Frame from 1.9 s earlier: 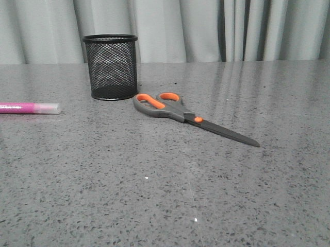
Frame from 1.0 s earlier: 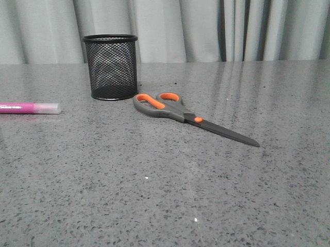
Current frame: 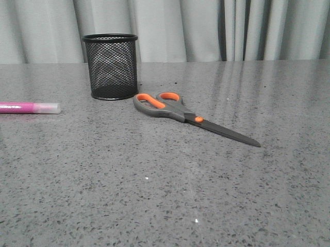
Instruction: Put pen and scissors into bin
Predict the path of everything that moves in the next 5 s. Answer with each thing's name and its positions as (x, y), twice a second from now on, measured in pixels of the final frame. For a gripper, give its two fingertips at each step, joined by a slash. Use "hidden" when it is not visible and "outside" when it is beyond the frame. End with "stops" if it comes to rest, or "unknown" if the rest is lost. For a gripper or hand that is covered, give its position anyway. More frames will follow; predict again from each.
pink pen: (18, 108) (18, 108) (18, 108) (18, 108) (18, 108) (19, 103) (21, 96) hidden (117, 4) (116, 26) (115, 48)
robot's left gripper: outside outside outside outside (16, 91)/(18, 103) (39, 116)/(32, 131) (39, 133)/(36, 138) outside/(81, 0) (146, 24)/(149, 24) (142, 41)/(154, 39) outside

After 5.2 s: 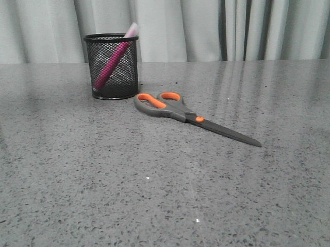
grey and orange scissors: (188, 116) (188, 116) (188, 116) (187, 116) (186, 116) (183, 98) (172, 25) hidden (102, 2) (99, 16) (99, 31)
robot's right gripper: outside outside (189, 62)/(214, 54) (167, 106)/(192, 96) (161, 113)/(186, 102) (165, 121)/(177, 116) outside outside outside (88, 9)/(100, 8) (91, 25)/(103, 24)

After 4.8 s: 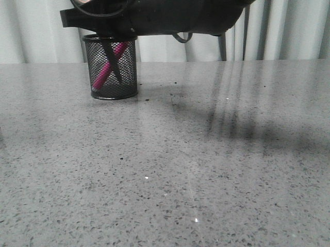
pink pen: (114, 57) (109, 57) stops
grey and orange scissors: (99, 29) (98, 34) (97, 41) stops
robot's right gripper: (89, 18)/(101, 17) (93, 26)/(105, 25) (89, 27)/(109, 25) outside outside outside stops

